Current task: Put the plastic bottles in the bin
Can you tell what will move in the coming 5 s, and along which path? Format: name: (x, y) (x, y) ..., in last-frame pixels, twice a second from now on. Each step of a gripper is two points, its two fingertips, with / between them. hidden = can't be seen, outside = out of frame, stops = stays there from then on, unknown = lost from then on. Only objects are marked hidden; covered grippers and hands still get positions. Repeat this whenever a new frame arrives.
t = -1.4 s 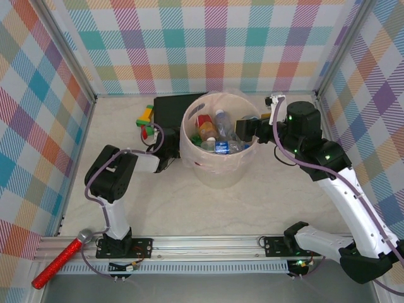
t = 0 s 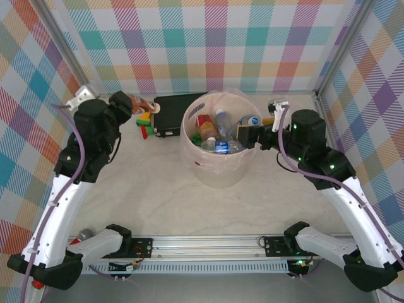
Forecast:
brown drink bottle with red and white label: (139, 105) (184, 108) (208, 110) (218, 111) hidden hidden (212, 111) stops
robot's left gripper: (111, 105)/(122, 95) (163, 91)/(179, 89) (203, 98)/(219, 101) (218, 94)/(232, 98) (203, 95)/(218, 100) (197, 107)/(211, 112) (192, 104)/(214, 111) (200, 92)/(205, 93) (212, 99)/(216, 100) (192, 96)/(214, 99) (120, 126)/(145, 118)
robot's right gripper: (239, 128)/(262, 121) (246, 136)/(268, 127) (248, 139)/(269, 130) (250, 141)/(272, 133) (250, 142)/(272, 133) (249, 142)/(270, 133) (249, 141)/(271, 133) (249, 141)/(270, 133) (249, 141)/(270, 133) (253, 139)/(277, 134) (270, 141)/(296, 143)

